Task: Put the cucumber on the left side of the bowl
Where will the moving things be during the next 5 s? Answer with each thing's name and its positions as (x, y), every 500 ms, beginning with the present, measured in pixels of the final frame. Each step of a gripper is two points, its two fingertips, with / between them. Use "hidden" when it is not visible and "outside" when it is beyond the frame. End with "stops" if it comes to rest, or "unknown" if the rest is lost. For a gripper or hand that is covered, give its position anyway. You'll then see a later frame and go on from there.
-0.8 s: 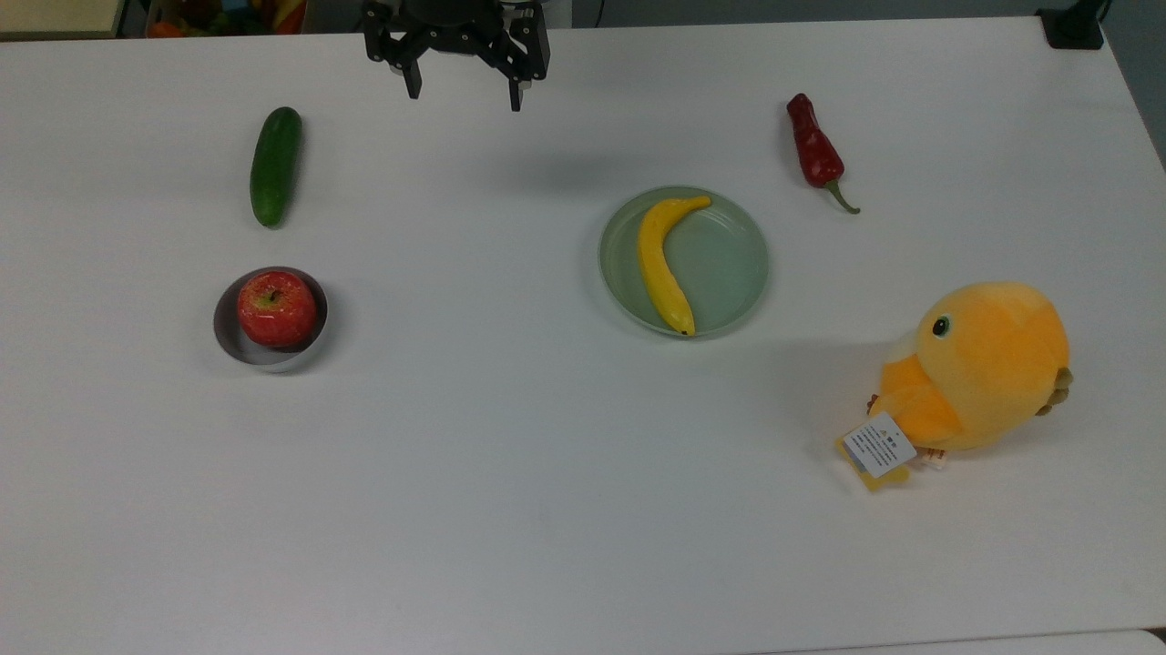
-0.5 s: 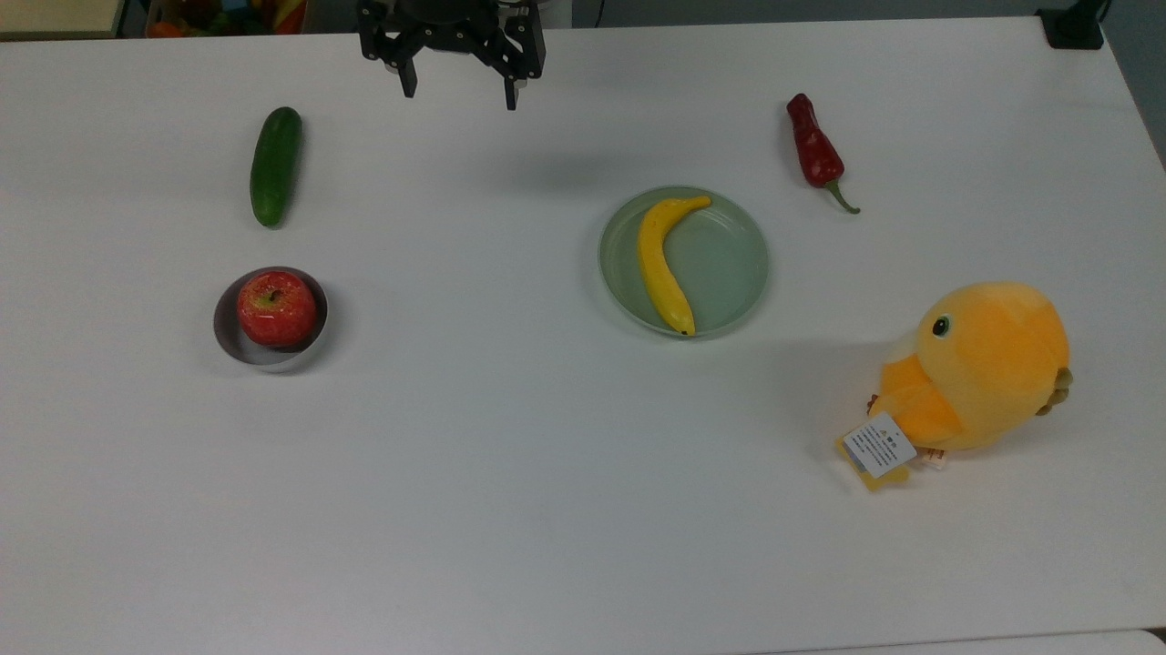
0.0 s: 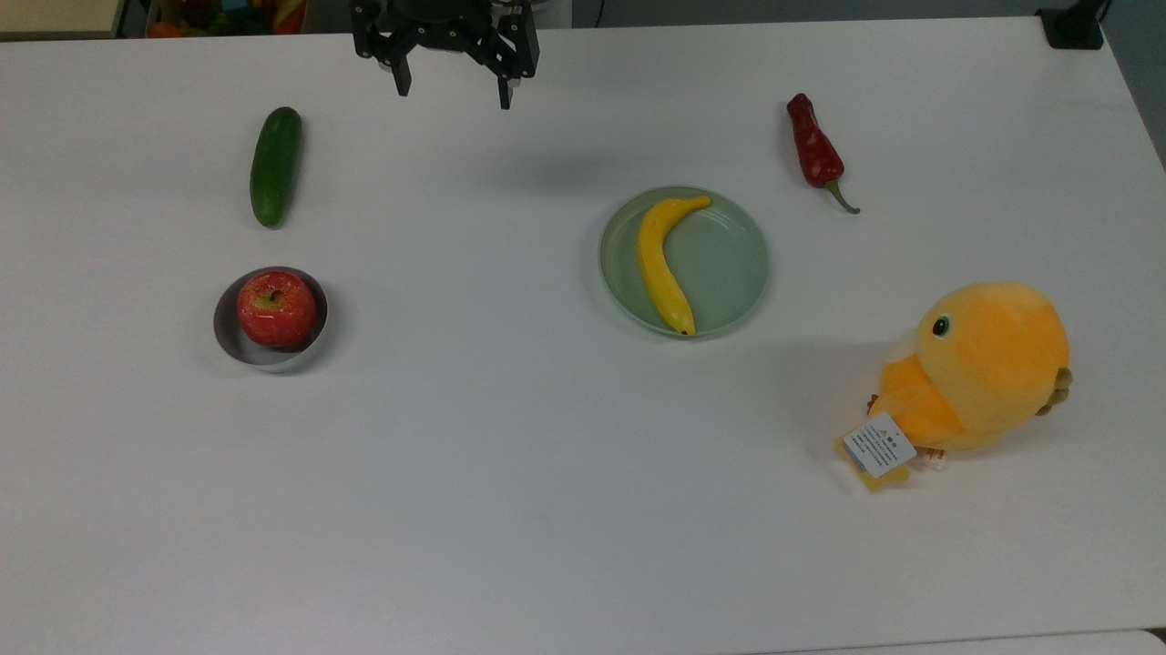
green cucumber: (275, 166) (275, 166) (275, 166) (275, 166) (275, 166) (275, 166) (275, 166) (274, 166) (262, 169) (292, 175) (331, 194)
gripper: (408, 90)/(500, 101) (406, 89)/(498, 101) (404, 89)/(496, 100) (404, 85)/(495, 93) (309, 56)/(396, 70) (206, 73)/(286, 90) (220, 129)/(294, 143) (232, 150)/(304, 163) (249, 169)/(286, 175) (260, 176)/(298, 181) (323, 187)/(363, 190)

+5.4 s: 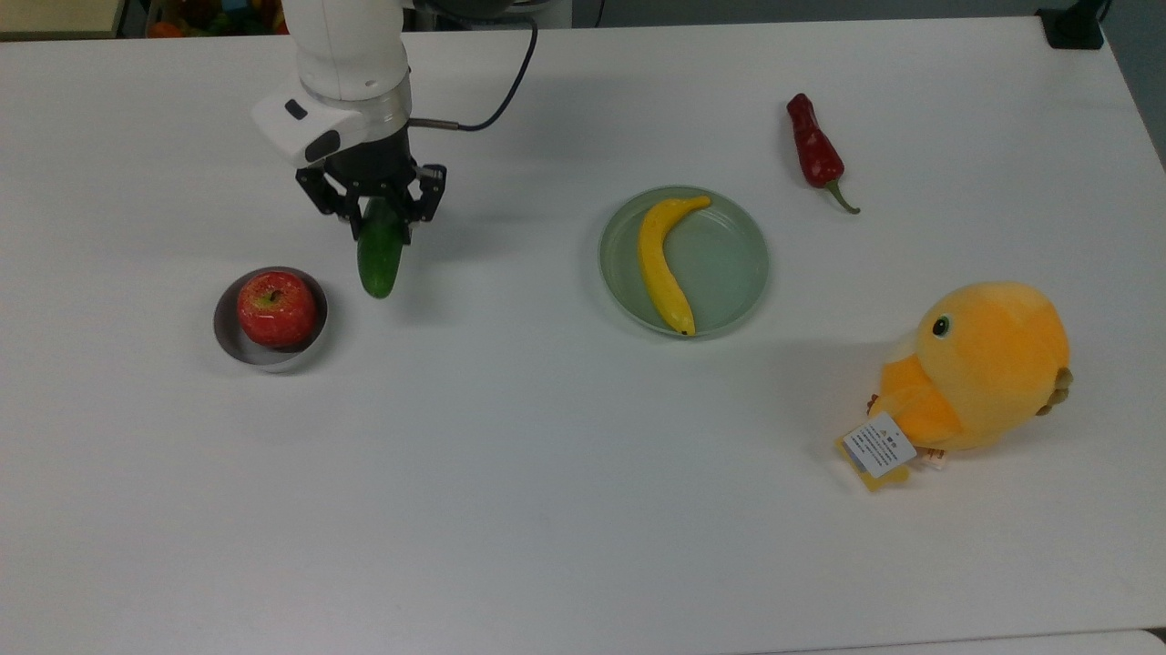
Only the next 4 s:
green cucumber: (383, 235) (372, 271) (350, 273) (347, 276) (360, 284) (382, 294) stops
gripper: (361, 233)/(403, 236) (350, 277)/(392, 281) (324, 275)/(366, 281) (327, 277)/(368, 283) (326, 281)/(374, 287) (307, 270)/(388, 281) (318, 170)/(407, 182) (362, 103)/(456, 111) (402, 108)/(496, 114)

